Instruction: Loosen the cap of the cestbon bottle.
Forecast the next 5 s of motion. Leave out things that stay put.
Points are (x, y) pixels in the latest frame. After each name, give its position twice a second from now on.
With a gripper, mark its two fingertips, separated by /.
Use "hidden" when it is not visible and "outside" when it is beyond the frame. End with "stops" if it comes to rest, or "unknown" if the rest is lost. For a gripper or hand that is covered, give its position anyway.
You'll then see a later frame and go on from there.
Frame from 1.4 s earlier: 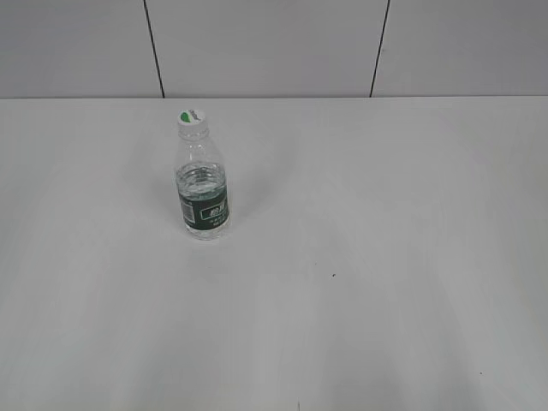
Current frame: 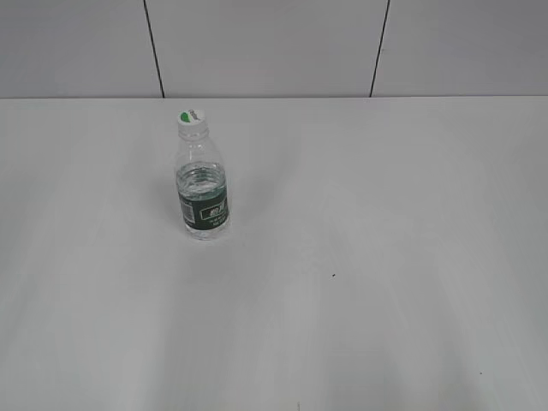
robot's left gripper: outside outside (16, 39)/(64, 50) (82, 118)/(123, 131) (107, 177)/(143, 192) (119, 181)/(153, 198) (150, 196)/(179, 221) (151, 220)/(179, 242) (163, 211)/(194, 234) (177, 194)/(207, 213) (199, 184)/(226, 202)

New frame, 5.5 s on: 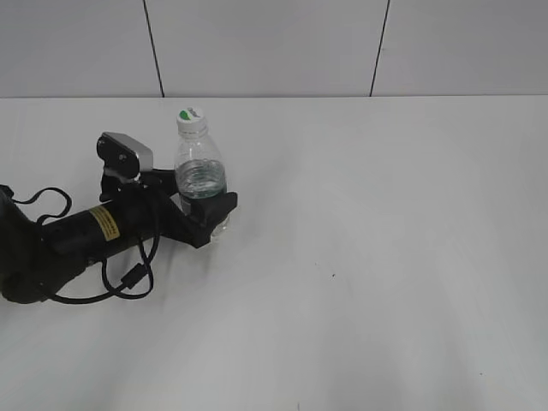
clear water bottle with green label: (201, 182) (204, 181) (200, 176) (220, 175) (260, 200) (274, 222) (276, 227) stops
white bottle cap with green logo: (192, 119) (195, 117) (190, 112) (212, 105) (257, 125) (274, 152) (277, 159) stops
robot's left gripper: (205, 177)/(232, 194) (214, 168)/(241, 185) (220, 172)/(239, 184) (240, 176)/(255, 194) (280, 192)/(292, 214) (296, 225)/(309, 247) (301, 227)/(313, 250) stops

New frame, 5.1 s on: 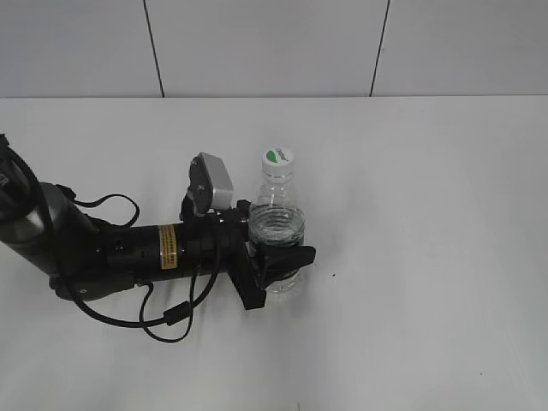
robot's right gripper: outside outside (506, 107)/outside (349, 103)/(395, 89) (280, 109)/(325, 97) (250, 128)/(297, 112) (250, 159)/(297, 142) (259, 162)/(307, 144) (260, 166)/(307, 147) (261, 177)/(305, 158) (269, 174)/(298, 161)

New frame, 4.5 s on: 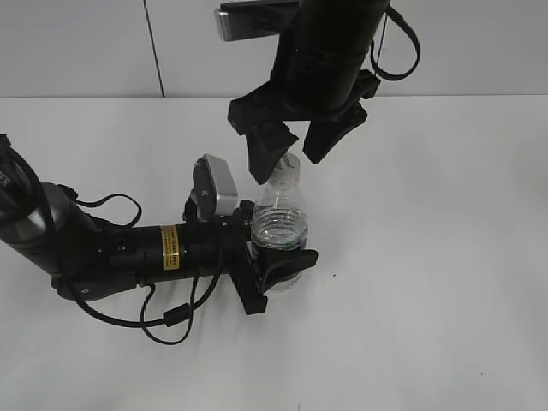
white bottle cap with green logo: (283, 168) (283, 168) (283, 168) (283, 168) (283, 167) (282, 162) (281, 139) (280, 117) (322, 117) (388, 130) (439, 153)
robot's right gripper: (261, 177)/(305, 158) (269, 174)/(298, 161) (273, 173)/(293, 162) (280, 177)/(284, 156) (292, 175)/(273, 154) (298, 170)/(273, 154) (297, 165)/(269, 151) (298, 141)/(273, 121) (290, 88)/(307, 69) (379, 58)/(405, 47) (419, 156)/(441, 149)

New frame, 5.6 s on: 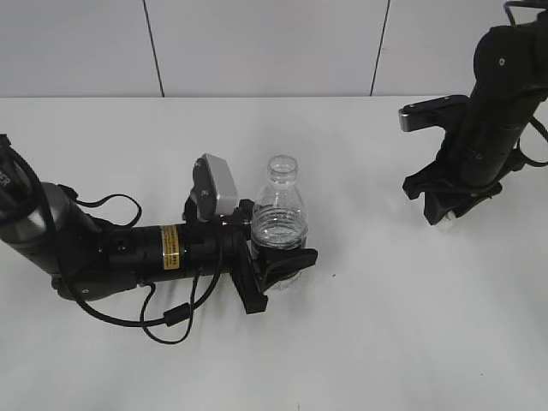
white bottle cap with green logo: (444, 218) (437, 229) stops
robot's left gripper: (303, 227)/(314, 252) (303, 227)/(314, 252) (303, 226)/(314, 252) (302, 225)/(314, 250) (301, 221)/(316, 250) (299, 219)/(318, 252) (291, 210)/(312, 241) (295, 158)/(317, 187) (284, 101)/(312, 128) (197, 65)/(238, 75) (81, 51)/(132, 56)
robot's right gripper: (429, 221)/(448, 214) (426, 233)/(445, 227) (425, 232)/(444, 225) (424, 233)/(446, 225) (425, 236)/(448, 227) (425, 237)/(448, 227) (425, 237)/(448, 227) (425, 237)/(448, 227) (427, 224)/(451, 214) (442, 185)/(473, 174) (462, 175)/(500, 162)

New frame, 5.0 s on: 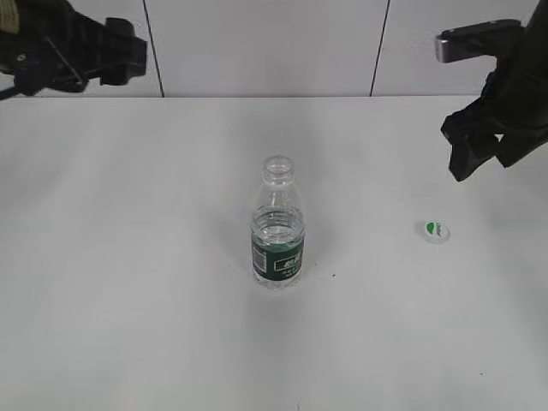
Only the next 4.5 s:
robot's left gripper: (90, 51)/(141, 56) outside/(46, 105) outside/(28, 135) outside outside outside stops
robot's right gripper: (460, 178)/(498, 165) (491, 154)/(540, 139) (525, 153)/outside (545, 147)/outside outside outside outside stops

